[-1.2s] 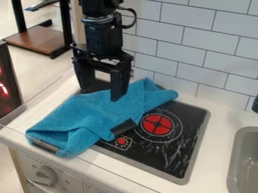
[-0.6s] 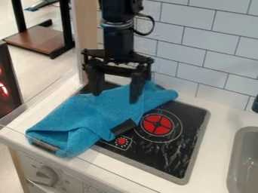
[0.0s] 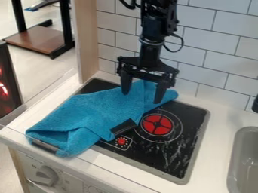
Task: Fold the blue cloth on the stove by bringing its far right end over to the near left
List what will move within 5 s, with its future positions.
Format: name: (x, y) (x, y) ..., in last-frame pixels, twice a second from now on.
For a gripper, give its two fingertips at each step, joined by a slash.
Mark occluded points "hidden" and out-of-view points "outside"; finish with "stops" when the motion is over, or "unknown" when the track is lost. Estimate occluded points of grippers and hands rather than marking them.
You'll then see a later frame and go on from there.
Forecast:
blue cloth: (98, 115) (98, 115) (98, 115) (98, 115) (98, 115) (97, 115) (92, 116) (86, 122) (82, 126) stops
black robot gripper: (125, 95)/(157, 103) (144, 92)/(172, 100) (151, 95)/(173, 102) (156, 98)/(170, 102) (160, 94)/(168, 96) (159, 81)/(167, 84) (134, 79)/(142, 81) (101, 98)/(110, 100) (78, 112)/(90, 114) (71, 121)/(90, 124) (67, 127)/(90, 129)

